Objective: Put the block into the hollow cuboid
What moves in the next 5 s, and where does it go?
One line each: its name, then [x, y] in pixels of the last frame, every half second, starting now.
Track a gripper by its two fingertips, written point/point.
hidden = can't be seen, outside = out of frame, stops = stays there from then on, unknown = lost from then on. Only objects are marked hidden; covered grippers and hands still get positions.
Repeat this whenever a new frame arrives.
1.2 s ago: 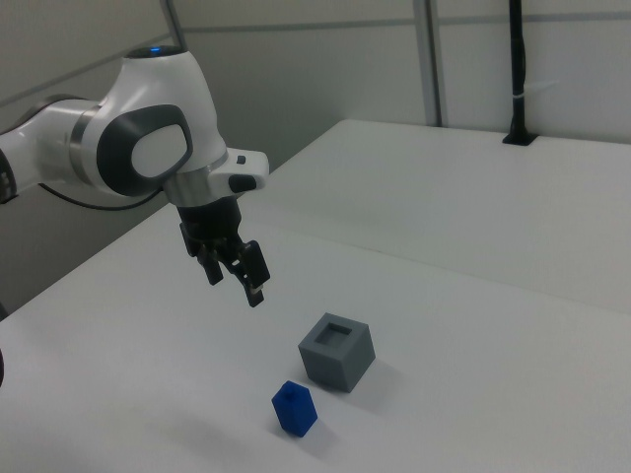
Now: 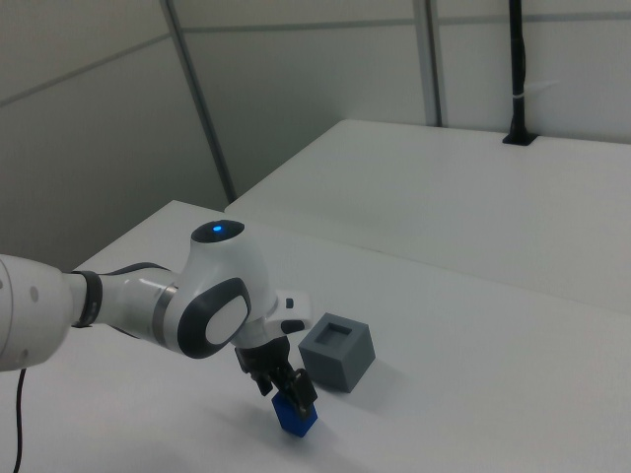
blue block: [295, 409] [292, 378] [289, 347] [302, 331] [319, 320] [327, 317] [328, 321] stops
gripper: [306, 414]/[270, 393] [302, 408]/[283, 396] [299, 356]/[278, 347] [326, 323]/[304, 316] [335, 319]/[313, 314] [346, 316]/[324, 311] [344, 320]/[323, 313] [338, 325]/[318, 316] stops

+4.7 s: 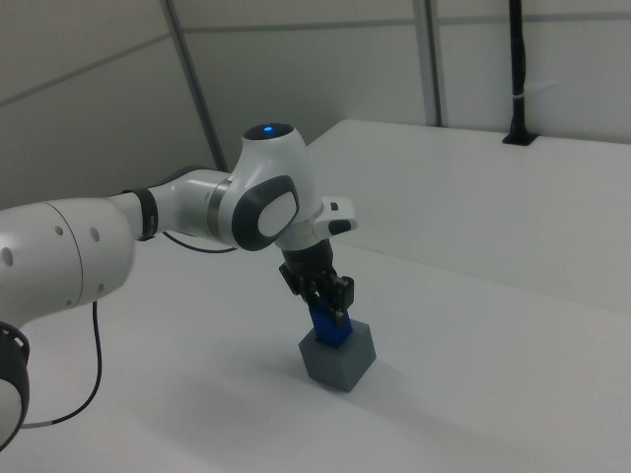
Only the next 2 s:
gripper: [341, 323]/[320, 315] [340, 328]/[319, 320] [342, 320]/[312, 310] [318, 287]/[277, 273] [269, 285]/[226, 269]

